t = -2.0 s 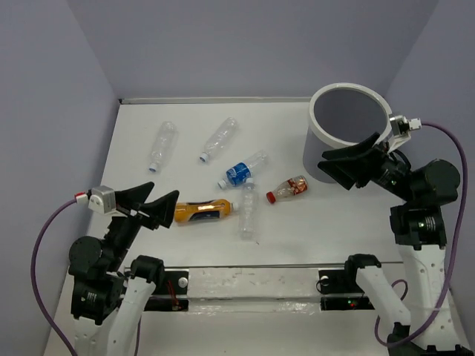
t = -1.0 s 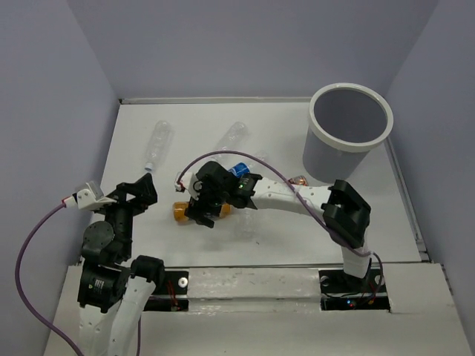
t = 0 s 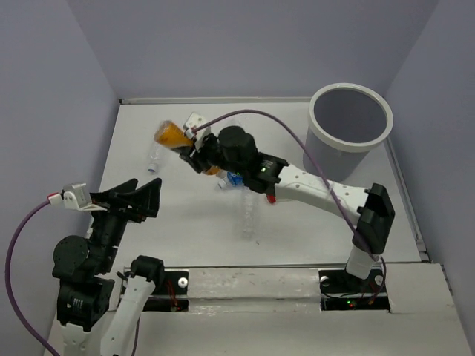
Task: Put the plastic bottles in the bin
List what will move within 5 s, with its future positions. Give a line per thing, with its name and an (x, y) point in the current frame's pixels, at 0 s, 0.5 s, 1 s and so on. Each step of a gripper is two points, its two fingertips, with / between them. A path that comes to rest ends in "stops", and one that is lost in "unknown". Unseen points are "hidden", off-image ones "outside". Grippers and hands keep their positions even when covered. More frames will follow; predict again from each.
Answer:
orange bottle with dark label: (189, 149) (349, 73) (336, 128) (332, 138) (332, 136) (332, 136) (332, 136) (332, 136) hidden (335, 135) hidden
clear bottle with white cap: (249, 209) (249, 209) (249, 209) (249, 209) (256, 193) (259, 181) (279, 138) (320, 81) (342, 91) (350, 132) (350, 132)
small bottle with red cap: (288, 189) (288, 189) (288, 189) (288, 189) (288, 189) (288, 189) (287, 188) (291, 191) (309, 184) (318, 164) (337, 119)
robot's left gripper: (138, 175)/(162, 174) (203, 190)/(221, 189) (231, 206)/(255, 209) (241, 205)/(257, 208) (250, 192)/(264, 195) (249, 187)/(263, 190) (273, 136)/(289, 139) (311, 79)/(330, 81) (332, 82)/(355, 87) (317, 76)/(347, 86) (216, 144)/(244, 146)
robot's right gripper: (182, 152)/(190, 140) (348, 59)/(364, 60) (354, 83)/(379, 94) (343, 156)/(354, 167) (312, 186)/(319, 201) (292, 186)/(296, 202) (291, 180)/(291, 184) (292, 183)/(292, 188) (309, 171)/(312, 173) (314, 163)/(319, 165) (337, 91)/(346, 94)

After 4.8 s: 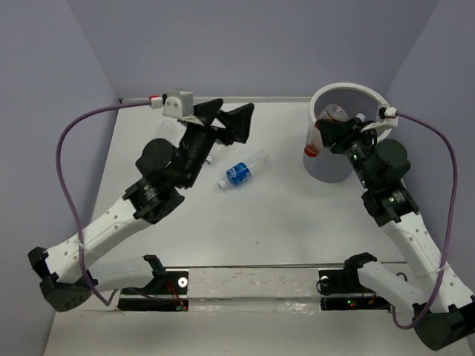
small bottle with red cap: (324, 130) (355, 103) hidden hidden hidden hidden hidden hidden hidden hidden hidden
bottle with blue label: (243, 170) (243, 170) (247, 170) (249, 171) (233, 182) (182, 174) (177, 182) (194, 168) (211, 154) (232, 132) (306, 89)
clear bottle with blue-white cap: (225, 142) (225, 142) (225, 142) (225, 142) (225, 142) (225, 143) (225, 143) (273, 127) (322, 111) (350, 121) (341, 123)
robot's left gripper: (228, 101)/(258, 106) (220, 165)/(246, 169) (236, 156)/(259, 166) (244, 160)/(258, 167) (226, 168)/(243, 172) (169, 166)/(184, 163) (167, 173)/(183, 170) (168, 173)/(183, 170) (183, 165)/(198, 164) (223, 117)/(240, 117) (297, 75)/(316, 77)
robot's right gripper: (322, 119)/(330, 121) (350, 89)/(372, 99) (344, 92)/(370, 99) (301, 111)/(322, 109) (243, 91)/(267, 88) (229, 112)/(252, 115) (226, 126)/(247, 132) (231, 136)/(239, 139) (315, 44)/(328, 49) (357, 85)/(383, 98) (369, 93)/(376, 96)

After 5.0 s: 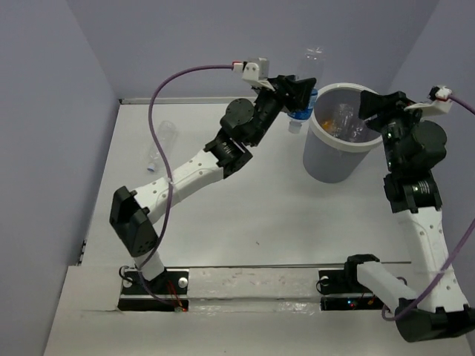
bottle with blue label: (306, 89) (341, 112) (363, 129) (361, 133) stops
clear bottle with blue-white cap: (161, 146) (161, 146) (161, 146) (161, 146) hidden (168, 144) (192, 134) (235, 165) (250, 171) (322, 124) (365, 97)
robot's left gripper: (294, 76)/(313, 78) (348, 69)/(367, 73) (327, 84)/(355, 92) (175, 124)/(203, 119) (144, 152)/(169, 147) (153, 150)/(173, 148) (180, 138)/(198, 137) (233, 169)/(247, 175) (249, 173)/(261, 181) (223, 164)/(244, 172) (174, 182)/(196, 187)
robot's right gripper: (366, 90)/(377, 95) (381, 109)/(381, 109) (372, 116)/(372, 116) (316, 127)/(320, 127) (242, 165)/(254, 156) (220, 179)/(234, 167) (233, 159)/(256, 148) (250, 142)/(272, 136) (245, 149)/(263, 145) (296, 101)/(313, 102) (378, 65)/(398, 75)

